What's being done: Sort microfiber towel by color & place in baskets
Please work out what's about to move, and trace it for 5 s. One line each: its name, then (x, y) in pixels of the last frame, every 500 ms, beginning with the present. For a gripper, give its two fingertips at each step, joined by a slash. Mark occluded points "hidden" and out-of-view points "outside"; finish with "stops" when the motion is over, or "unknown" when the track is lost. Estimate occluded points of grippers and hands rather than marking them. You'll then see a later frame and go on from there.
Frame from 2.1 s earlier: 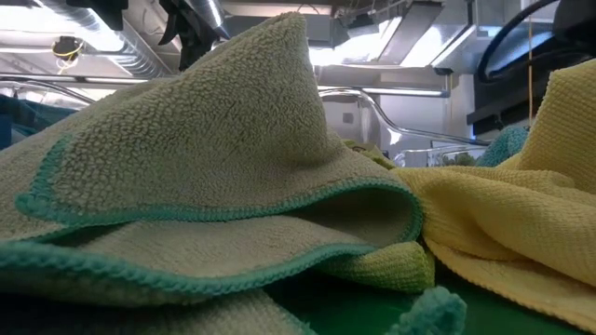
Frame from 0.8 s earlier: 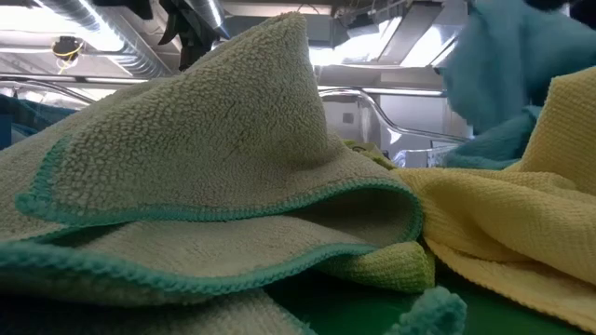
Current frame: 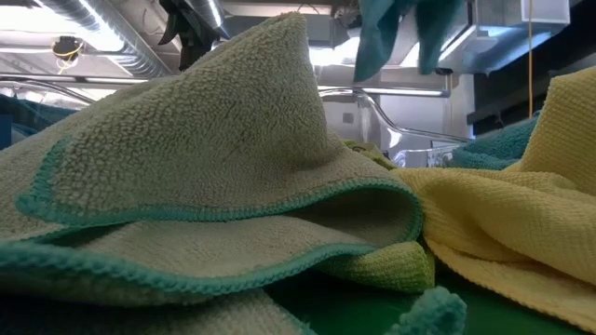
light blue microfiber towel: (408, 17) (383, 18) (357, 19) (339, 20) (348, 20) (358, 20) (363, 20) (351, 20) (319, 8) (252, 2) (118, 8)
robot's right gripper: outside outside outside outside outside outside outside outside outside (405, 2)/(398, 11) (401, 7)/(395, 16)

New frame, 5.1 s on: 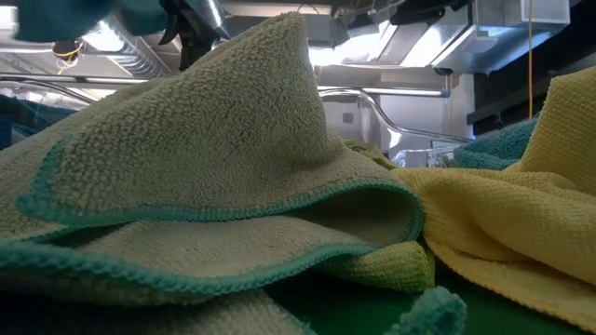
light blue microfiber towel: (88, 9) (79, 39) (89, 63) (91, 73) (46, 120) (29, 138) (31, 136) (33, 134) stops
robot's left gripper: outside outside (119, 49)/(120, 47) (96, 66)/(97, 65) (69, 133)/(70, 132) (48, 178)/(50, 178) (30, 171)/(38, 169) (60, 109)/(65, 104) (102, 42)/(104, 24) outside outside
robot's right gripper: (401, 7)/(395, 16) (401, 7)/(395, 16) (401, 7)/(395, 16) (401, 7)/(395, 16) (402, 7)/(395, 16) (401, 7)/(395, 16) (401, 7)/(395, 16) (401, 7)/(395, 16) (401, 7)/(395, 16) (396, 22)/(394, 28) (386, 74)/(388, 78)

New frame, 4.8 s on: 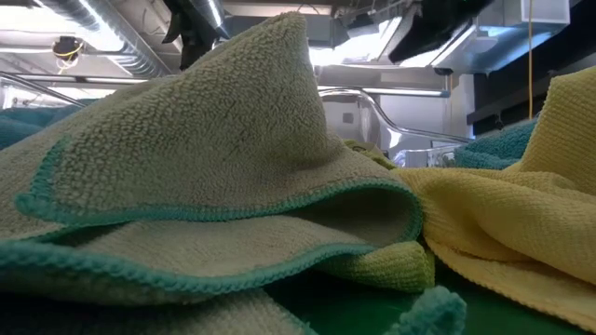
yellow microfiber towel: hidden hidden hidden hidden hidden hidden hidden (398, 72) (404, 46) (405, 79) (405, 106)
robot's left gripper: outside outside outside outside outside outside (216, 24)/(217, 9) (211, 57)/(210, 42) stops
robot's right gripper: (391, 53)/(392, 56) (383, 108)/(385, 109) (387, 156)/(389, 155) (392, 194)/(394, 192) (393, 212)/(395, 211) (404, 199)/(404, 199) (404, 125)/(404, 125) (421, 23)/(421, 23) (420, 4)/(420, 4) (397, 62)/(397, 62) (430, 53)/(429, 53)

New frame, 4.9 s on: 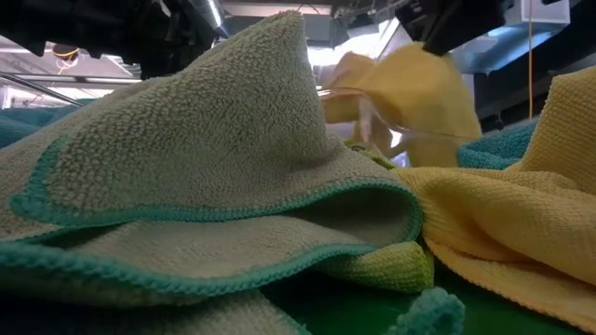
yellow microfiber towel: (406, 104) (402, 115) (399, 136) (404, 154) (404, 160) stops
teal microfiber towel: (512, 151) (512, 151) (512, 151) (512, 151) (512, 151) (512, 151) (512, 151) (512, 151) (519, 157) (522, 148) (523, 128)
robot's right gripper: (424, 56)/(423, 56) (428, 58)/(427, 58) (400, 117)/(400, 117) (400, 130)/(396, 130) (404, 133)/(384, 129) (441, 52)/(418, 67) outside/(576, 47) outside outside outside outside

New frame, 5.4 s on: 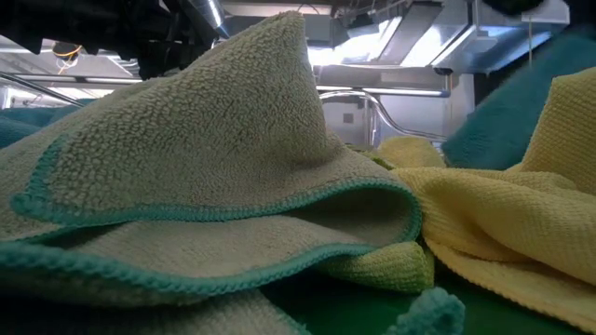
teal microfiber towel: (523, 112) (450, 81) (335, 57) (309, 52) (286, 36) (264, 28) (261, 28) (262, 28) (267, 28) (269, 30) (274, 35)
robot's left gripper: (209, 52)/(205, 35) (210, 45)/(206, 27) (212, 8)/outside (214, 1)/outside (243, 6)/outside (267, 15)/(273, 6) (267, 10)/outside (267, 9)/outside (271, 1)/outside (270, 4)/outside (271, 5)/outside

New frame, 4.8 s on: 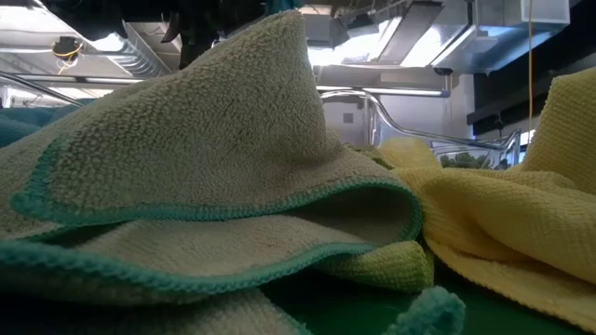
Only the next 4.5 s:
teal microfiber towel: (270, 33) (279, 39) (265, 33) (195, 36) (124, 39) (54, 42) (51, 76) (42, 92) (33, 102) (26, 112)
robot's left gripper: (269, 8)/outside (272, 1)/outside outside outside outside outside (85, 53)/(86, 52) (72, 87)/(72, 86) (84, 122)/(85, 121) (85, 155)/(87, 153)

